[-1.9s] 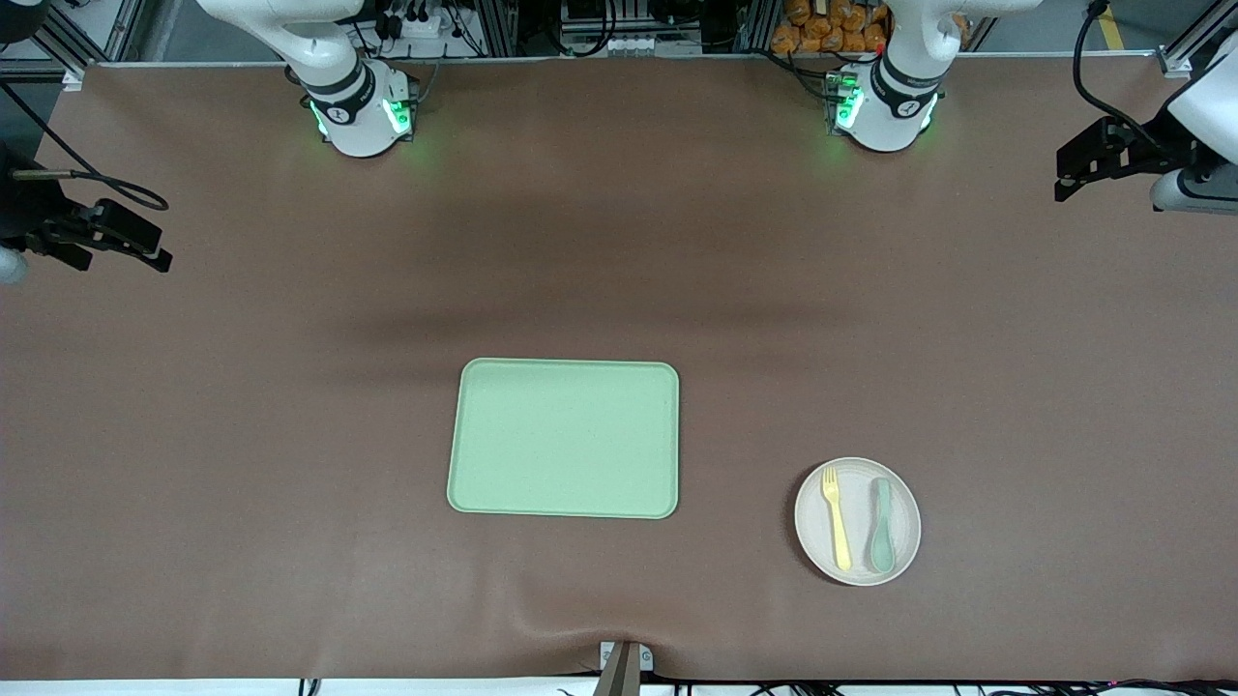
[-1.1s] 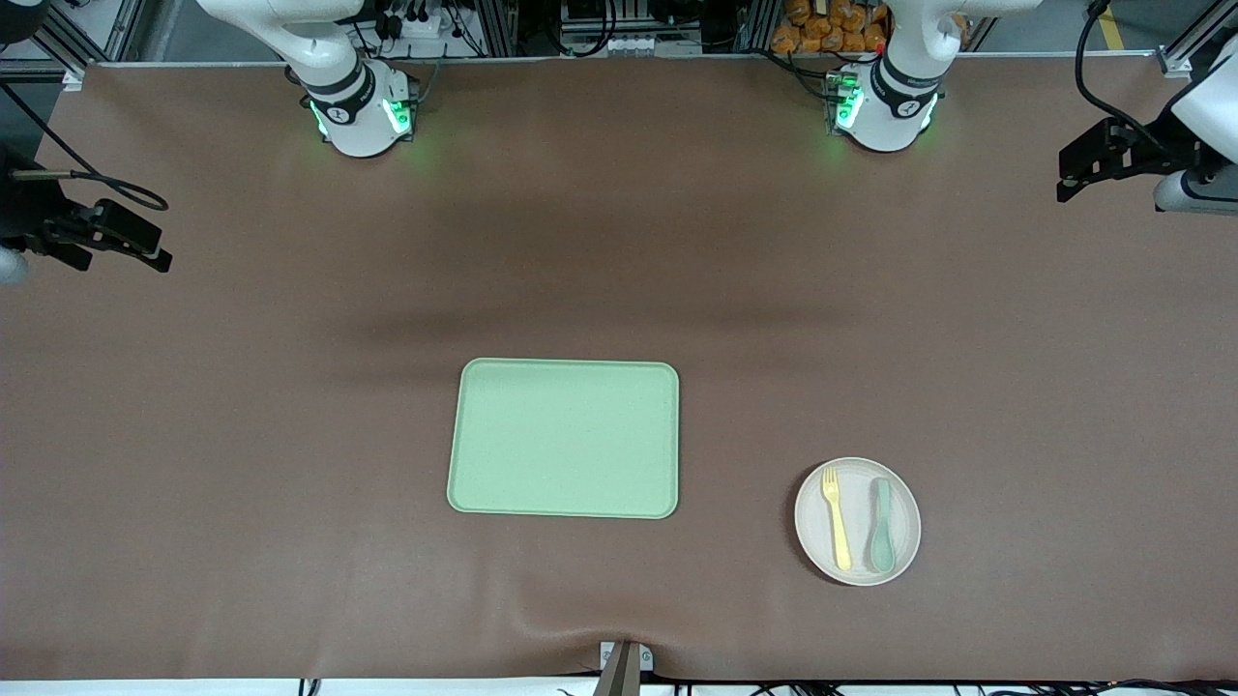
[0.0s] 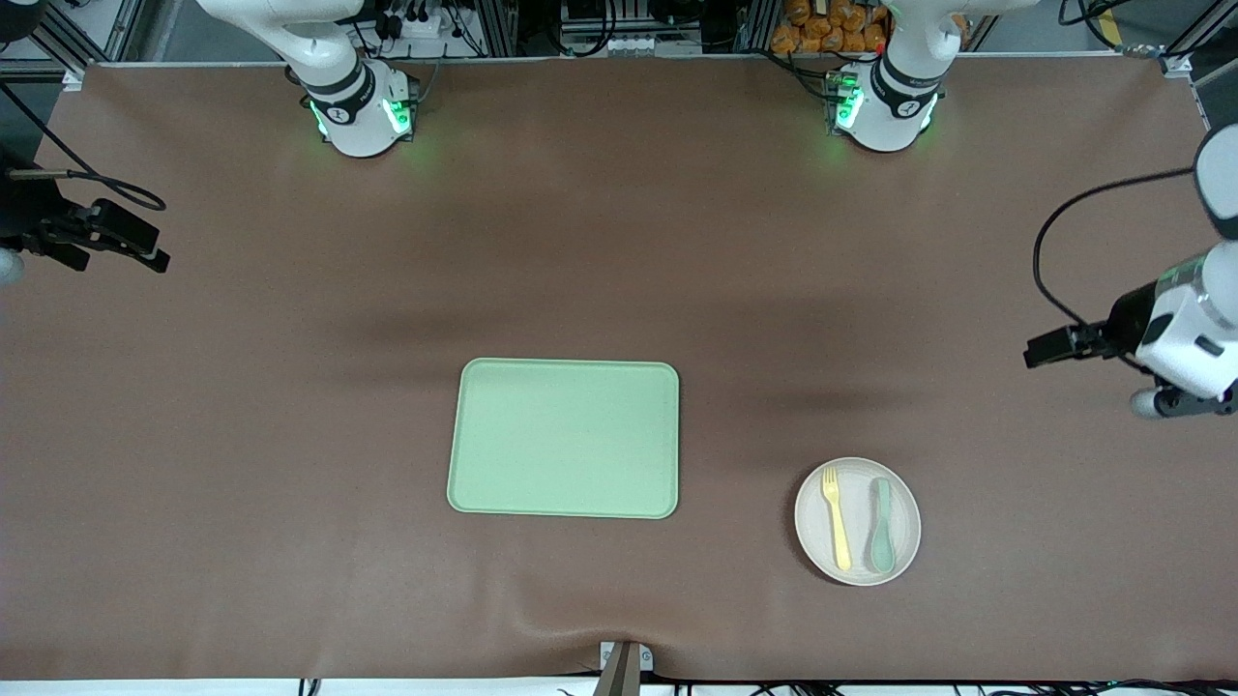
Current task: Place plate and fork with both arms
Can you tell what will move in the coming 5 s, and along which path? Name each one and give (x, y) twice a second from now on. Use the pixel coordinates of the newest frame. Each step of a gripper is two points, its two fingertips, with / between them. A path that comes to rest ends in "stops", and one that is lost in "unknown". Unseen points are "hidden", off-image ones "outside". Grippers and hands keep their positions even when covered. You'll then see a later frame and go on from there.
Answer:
round beige plate: (857, 520) (857, 520) (857, 520) (857, 520) (857, 520) (857, 520) (855, 522) (853, 524) (861, 511) (808, 483) (718, 459)
yellow fork: (836, 518) (836, 518) (836, 518) (836, 518) (836, 518) (836, 518) (835, 518) (834, 518) (839, 506) (786, 478) (699, 454)
pale green spoon: (882, 526) (882, 526) (882, 526) (882, 526) (882, 526) (882, 526) (880, 529) (879, 531) (887, 517) (835, 491) (745, 468)
robot's left gripper: (1030, 362)/(1099, 353) (996, 443)/(1056, 432) (966, 493)/(1022, 484) (940, 512)/(994, 504) (906, 520)/(958, 515) (895, 519)/(943, 514) (907, 523)/(921, 522) (910, 527)/(914, 527) (932, 511)/(935, 510) (882, 487)/(885, 487) (739, 441)/(742, 441)

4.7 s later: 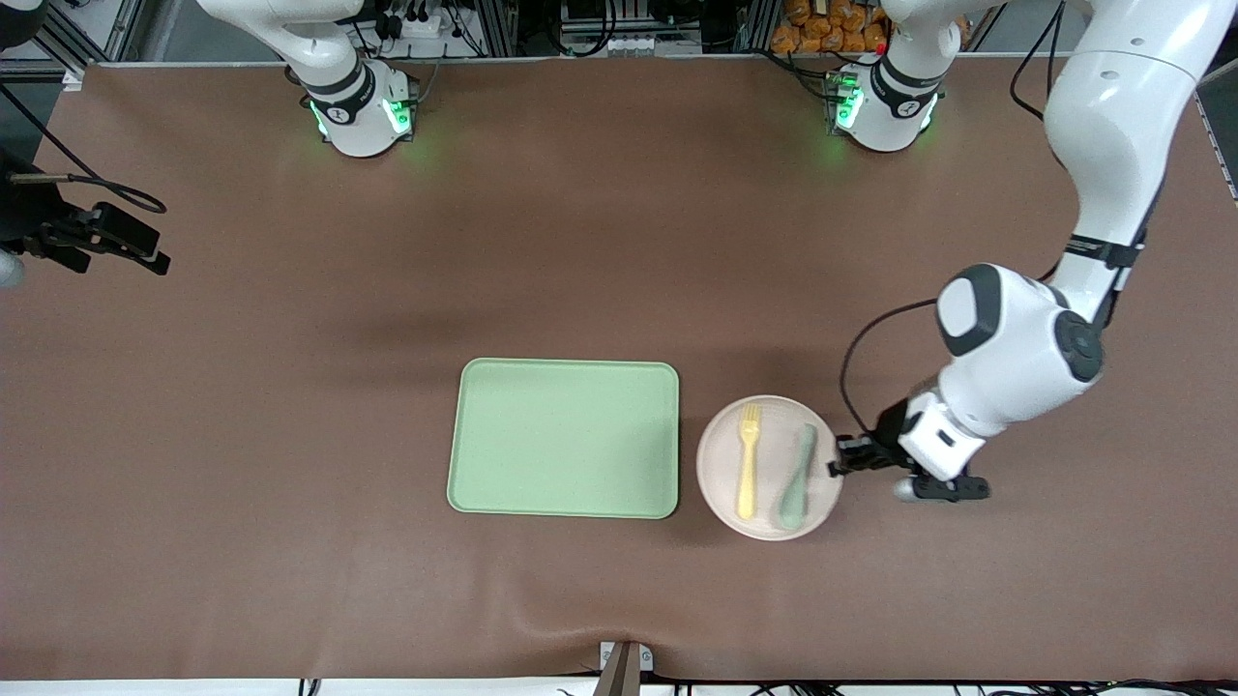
round beige plate: (770, 468) (682, 453) (609, 442) (589, 443) (583, 436) stops
yellow fork: (749, 462) (664, 449) (594, 439) (573, 439) (568, 432) stops
pale green spoon: (797, 478) (709, 461) (636, 449) (613, 451) (605, 444) stops
robot's left gripper: (830, 471)/(833, 471) (702, 432)/(705, 432) (666, 443)/(669, 443) (640, 442)/(643, 442) (635, 437)/(638, 437) (627, 435)/(633, 435) (611, 449)/(651, 445) (648, 462)/(702, 450) (766, 444)/(827, 429) (879, 397)/(945, 382) (909, 343)/(980, 335)
robot's right gripper: (91, 266)/(164, 267) (92, 265)/(165, 267) (105, 274)/(176, 276) (123, 289)/(192, 292) (136, 305)/(204, 307) (211, 340)/(278, 336) (245, 360)/(313, 357) (316, 395)/(382, 390) (404, 426)/(466, 423) (472, 435)/(530, 435) (524, 432)/(576, 430)

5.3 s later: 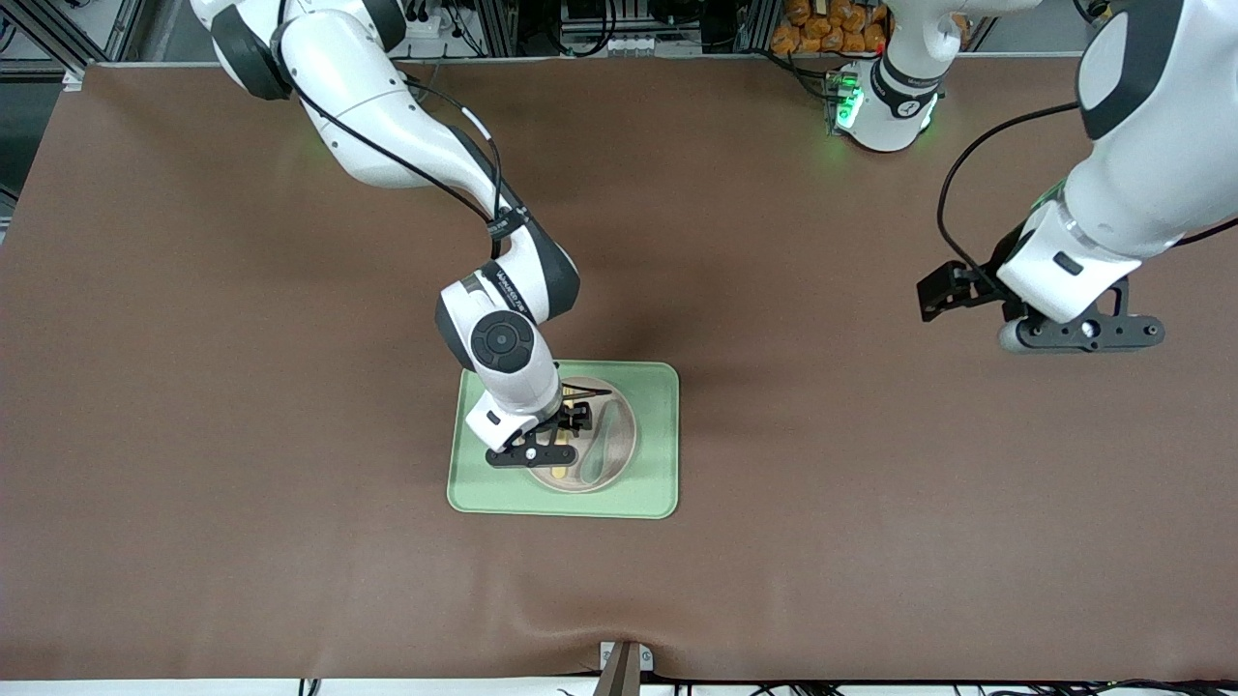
yellow fork: (563, 429) (563, 429) (563, 429) (563, 429) (563, 429) (560, 431) (532, 439) (499, 446) (486, 446) stops
robot's left gripper: (926, 314)/(1001, 313) (951, 267)/(1032, 270) (992, 225)/(1078, 230) (1016, 197)/(1105, 201) (1025, 191)/(1114, 203) (1026, 193)/(1115, 205) (1026, 194)/(1116, 207) (1054, 199)/(1144, 208) (1047, 198)/(1136, 208) stops
robot's right gripper: (525, 433)/(573, 431) (537, 429)/(578, 429) (546, 432)/(580, 432) (549, 433)/(569, 434) (555, 434)/(564, 434) (553, 434)/(562, 434) (529, 439)/(539, 439) (489, 453)/(498, 453) (478, 447)/(488, 446) (444, 452)/(490, 451) (321, 437)/(383, 441)

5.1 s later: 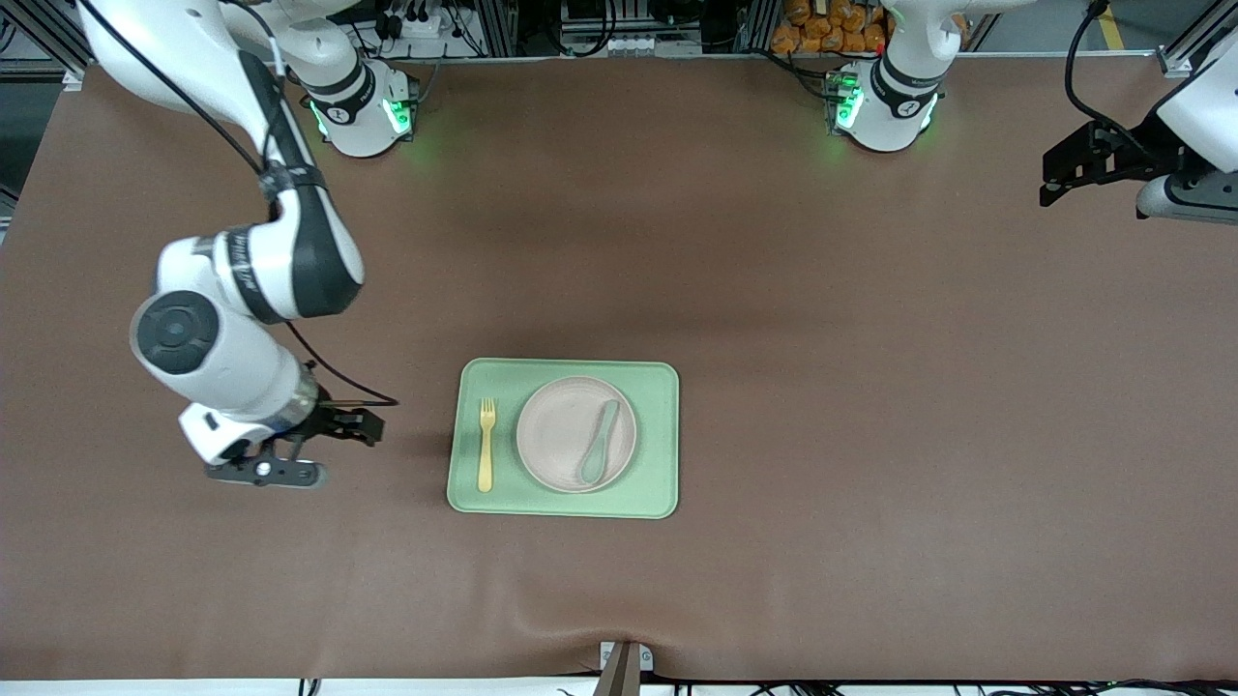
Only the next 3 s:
robot's right gripper: (305, 434)/(367, 439) (202, 392)/(269, 397) (145, 341)/(214, 341) (77, 315)/(152, 314) (25, 313)/(108, 310) (32, 296)/(113, 291) (51, 295)/(130, 289)

